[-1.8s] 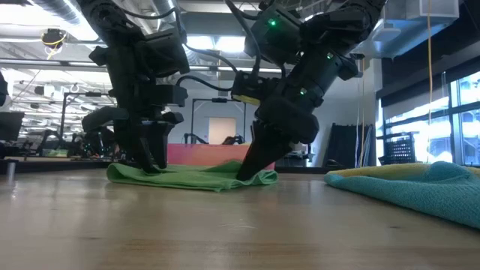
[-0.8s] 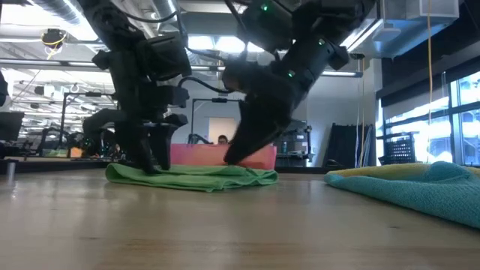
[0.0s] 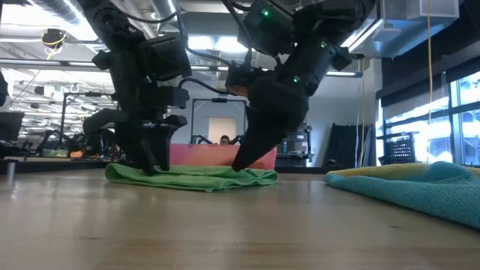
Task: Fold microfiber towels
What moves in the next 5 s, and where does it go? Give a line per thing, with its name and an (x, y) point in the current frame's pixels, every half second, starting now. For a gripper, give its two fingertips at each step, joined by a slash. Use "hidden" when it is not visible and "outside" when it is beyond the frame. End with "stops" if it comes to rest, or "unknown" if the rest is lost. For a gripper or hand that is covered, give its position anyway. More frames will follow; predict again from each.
green microfiber towel: (191, 178) (192, 177) (193, 176) (197, 178) (199, 177) (200, 174) (200, 170) (200, 168) (199, 167) (200, 162) (192, 169)
robot's left gripper: (165, 172)/(152, 175) (165, 172)/(152, 175) (165, 172)/(152, 174) (166, 171)/(154, 174) (155, 171)/(155, 171) (155, 158)/(155, 158) (154, 147)/(154, 147) (154, 147)/(154, 147) (151, 146)/(151, 146) (142, 130)/(142, 130) (117, 156)/(117, 156)
robot's right gripper: (235, 171)/(238, 171) (235, 173)/(238, 172) (239, 174)/(239, 173) (250, 184)/(250, 183) (260, 188)/(260, 188) (263, 186)/(263, 186) (258, 162)/(258, 162) (256, 161)/(256, 161) (259, 163)/(259, 163) (255, 138)/(255, 139) (251, 139)/(251, 142)

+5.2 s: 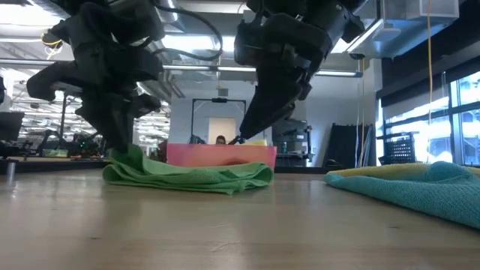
green microfiber towel: (186, 176) (186, 176) (186, 175) (187, 175) (190, 171) (192, 168) (188, 173) (187, 177) stops
robot's left gripper: (126, 153)/(124, 153) (132, 151)/(129, 150) (132, 151)/(128, 150) (131, 151)/(127, 151) (140, 126)/(140, 126) (127, 121)/(127, 121) (102, 145)/(97, 144) (102, 151)/(96, 150) (102, 151)/(96, 150) (98, 153)/(92, 152) (96, 153)/(91, 152)
robot's right gripper: (244, 134)/(245, 138) (228, 132)/(230, 138) (195, 162)/(199, 166) (203, 180)/(205, 182) (234, 181)/(234, 181) (264, 185)/(264, 185) (244, 156)/(244, 158) (323, 173)/(319, 172) (229, 147)/(235, 149) (219, 186)/(229, 184) (225, 181)/(232, 178)

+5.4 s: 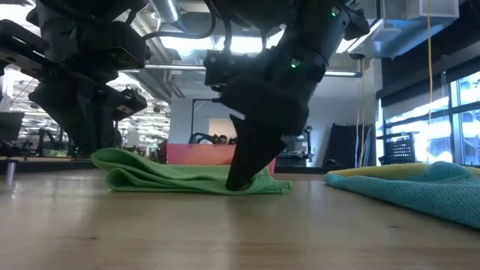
green microfiber towel: (191, 177) (189, 175) (189, 174) (188, 176) (188, 176) (187, 176) (180, 177) (173, 178) (162, 178) (173, 162) (204, 145)
robot's left gripper: (96, 153)/(91, 152) (96, 153)/(91, 152) (87, 152)/(81, 150) (105, 96)/(103, 93) (138, 41)/(138, 37) (145, 55)/(147, 51) (144, 64)/(147, 60) (141, 64)/(144, 59) (128, 59)/(130, 54) (110, 61)/(111, 56) (105, 60)/(107, 55)
robot's right gripper: (233, 190)/(237, 186) (228, 180)/(228, 179) (231, 177)/(233, 177) (226, 90)/(245, 105) (239, 117)/(248, 134) (251, 143)/(253, 164) (247, 161)/(248, 187) (245, 181)/(244, 202) (232, 197)/(233, 198) (205, 138)/(205, 138) (218, 121)/(218, 121)

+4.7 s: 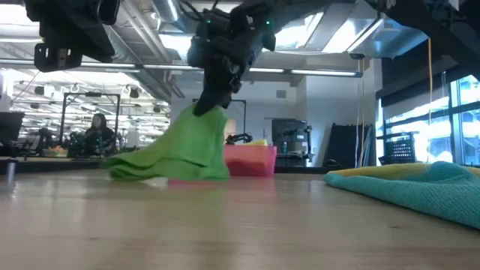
green microfiber towel: (181, 151) (219, 140) (228, 139) (235, 138) (235, 138) (233, 136) (229, 131) (228, 129) (226, 123) (225, 120) (223, 131)
robot's left gripper: (110, 61)/(111, 56) (100, 60)/(101, 55) (93, 68)/(94, 64) (103, 76)/(105, 72) (176, 67)/(177, 65) (196, 91)/(198, 89) (213, 114)/(214, 107) (209, 120)/(209, 116) (208, 132)/(209, 128) (207, 108)/(207, 108) (194, 128)/(194, 128)
robot's right gripper: (198, 117)/(198, 117) (229, 120)/(229, 120) (240, 122)/(240, 122) (245, 133)/(246, 133) (244, 135)/(245, 136) (239, 122)/(240, 122) (235, 112)/(235, 112) (234, 109)/(234, 109) (232, 101)/(232, 101) (240, 101)/(240, 101) (241, 115)/(241, 116)

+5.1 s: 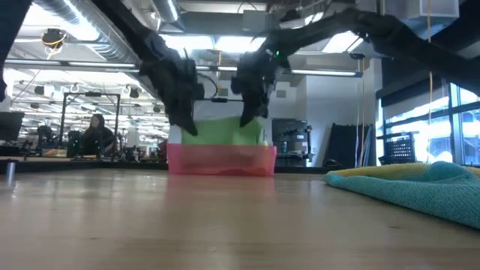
robot's left gripper: (193, 137)/(193, 136) (201, 143)/(201, 143) (192, 150)/(193, 150) (186, 150)/(188, 148) (188, 145)/(191, 142) (184, 125)/(188, 124) (193, 127)/(199, 122) (174, 98)/(182, 93) (163, 77)/(175, 67) (172, 58)/(184, 44) (174, 44)/(182, 22)
robot's right gripper: (243, 125)/(243, 126) (250, 141)/(250, 141) (253, 142)/(257, 144) (256, 138)/(262, 140) (232, 115)/(239, 120) (210, 121)/(219, 128) (249, 114)/(253, 119) (262, 107)/(265, 111) (276, 74)/(278, 78) (291, 30)/(293, 36) (308, 18)/(310, 25)

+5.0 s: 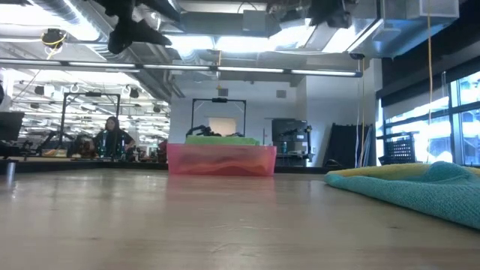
robot's left gripper: (174, 44)/(182, 22) (159, 14)/outside (159, 17)/outside (163, 34)/(175, 10) (182, 31)/(193, 5) (179, 18)/outside (180, 15)/outside (178, 18)/outside (195, 50)/(208, 28) (204, 51)/(216, 30) (204, 53)/(216, 33)
robot's right gripper: (308, 18)/(310, 25) (277, 38)/(282, 48) (303, 66)/(308, 78) (304, 67)/(305, 82) (306, 63)/(309, 79) (271, 23)/(277, 40) (263, 26)/(268, 42) (262, 42)/(266, 55) (286, 61)/(290, 74) (294, 76)/(293, 86) (332, 102)/(329, 116)

